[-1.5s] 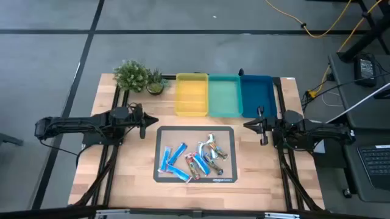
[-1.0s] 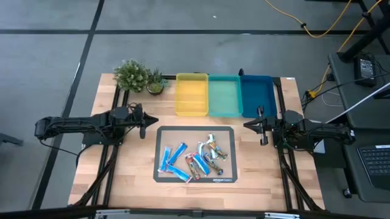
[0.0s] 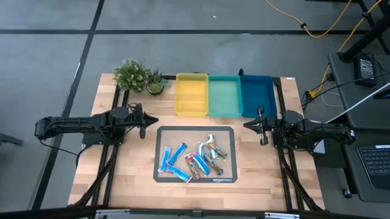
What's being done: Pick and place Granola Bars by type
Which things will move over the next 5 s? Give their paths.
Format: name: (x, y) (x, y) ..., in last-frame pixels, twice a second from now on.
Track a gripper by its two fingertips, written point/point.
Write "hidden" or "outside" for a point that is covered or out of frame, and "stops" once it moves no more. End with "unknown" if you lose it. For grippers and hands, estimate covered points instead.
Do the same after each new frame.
robot's right gripper: (243, 125)/(243, 124) (243, 125)/(243, 124) (243, 125)/(243, 124) (244, 124)/(243, 123) (248, 120)/(248, 119) (239, 125)/(238, 124) (225, 133)/(225, 130) (219, 144)/(220, 136) (214, 148)/(217, 141) (214, 150)/(217, 143) (214, 149)/(215, 147)

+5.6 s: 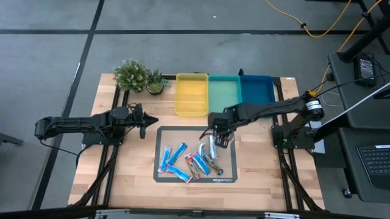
tan granola bar with white ends: (223, 134) (238, 115) (254, 96) (265, 84) (260, 96) (258, 102) (256, 104) stops
robot's right gripper: (219, 132)/(219, 132) (230, 106)/(230, 106) (267, 72)/(267, 72) (261, 81)/(262, 81) (257, 94)/(257, 93) (256, 99)/(256, 99) (256, 100)/(256, 100) (255, 101)/(257, 99) (241, 97)/(243, 94) (232, 104)/(232, 101) (231, 119)/(229, 115)

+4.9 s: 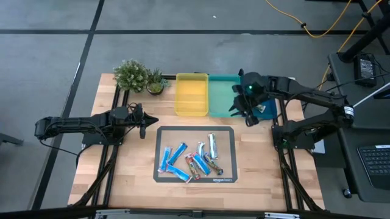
white and light blue granola bar: (213, 146) (213, 146) (213, 146) (213, 146) (213, 146) (213, 146) (213, 146) (213, 146) (212, 144) (200, 131) (204, 121)
robot's right gripper: (231, 116)/(229, 112) (231, 131)/(228, 127) (227, 131)/(221, 124) (223, 136)/(215, 128) (222, 141)/(214, 134) (219, 143)/(211, 138) (217, 144)/(208, 140) (217, 145)/(210, 141) (211, 142)/(209, 141) (203, 128)/(201, 126) (207, 122)/(206, 120)

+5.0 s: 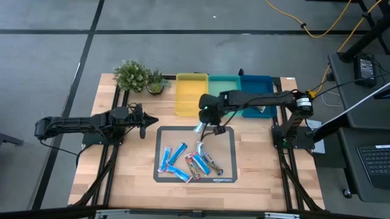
white and light blue granola bar: (204, 121) (222, 102) (242, 93) (259, 83) (265, 81) (261, 93) (259, 103) (257, 106) (255, 109) stops
robot's right gripper: (207, 122)/(206, 120) (226, 103)/(226, 101) (245, 94)/(246, 92) (264, 86)/(266, 84) (268, 83)/(270, 81) (261, 95)/(263, 94) (261, 105)/(263, 104) (258, 108)/(260, 107) (258, 108)/(260, 107) (252, 110)/(257, 107) (239, 111)/(241, 107)

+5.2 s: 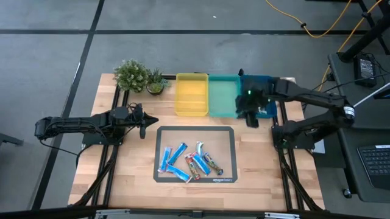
brown and navy granola bar: (213, 164) (213, 164) (213, 164) (213, 164) (213, 164) (213, 164) hidden hidden hidden hidden (206, 124)
robot's right gripper: (237, 119)/(236, 113) (242, 144)/(238, 139) (238, 151)/(233, 147) (229, 156)/(218, 150) (225, 156)/(213, 155) (222, 164)/(212, 163) (219, 167)/(210, 167) (215, 167)/(211, 166) (208, 156)/(207, 155) (201, 140)/(201, 140) (208, 124)/(208, 123)

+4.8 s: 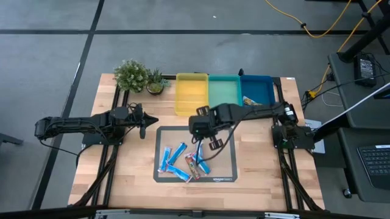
brown and navy granola bar: (202, 135) (210, 107) (225, 81) (226, 79) (224, 84) (224, 92) (225, 100) (222, 102) (221, 103) hidden (221, 103)
robot's right gripper: (204, 132)/(204, 131) (209, 107)/(209, 106) (224, 76)/(225, 75) (230, 79)/(230, 79) (222, 85)/(222, 84) (226, 91)/(226, 91) (225, 101)/(225, 100) (222, 100)/(223, 96) (215, 102)/(215, 98) (214, 123)/(211, 118) (207, 135)/(204, 131)

